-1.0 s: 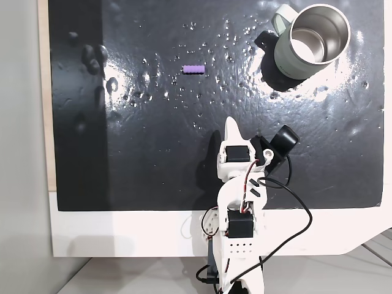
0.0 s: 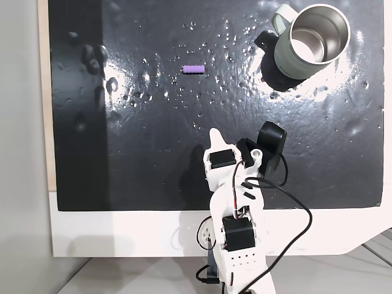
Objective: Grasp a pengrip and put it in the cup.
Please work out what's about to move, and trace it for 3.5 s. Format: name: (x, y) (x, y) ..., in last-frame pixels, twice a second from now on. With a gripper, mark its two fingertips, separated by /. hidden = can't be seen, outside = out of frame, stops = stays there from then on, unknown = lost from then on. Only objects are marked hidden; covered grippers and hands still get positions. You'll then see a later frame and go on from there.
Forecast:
purple pen grip: (194, 70) (194, 70) hidden hidden hidden hidden hidden (243, 39)
gripper: (217, 130)/(217, 130) (201, 111)/(201, 106) (197, 87)/(199, 57) (197, 73)/(199, 47) (198, 76)/(200, 55) (197, 74)/(198, 65) (210, 61)/(210, 59) (233, 40)/(234, 38)

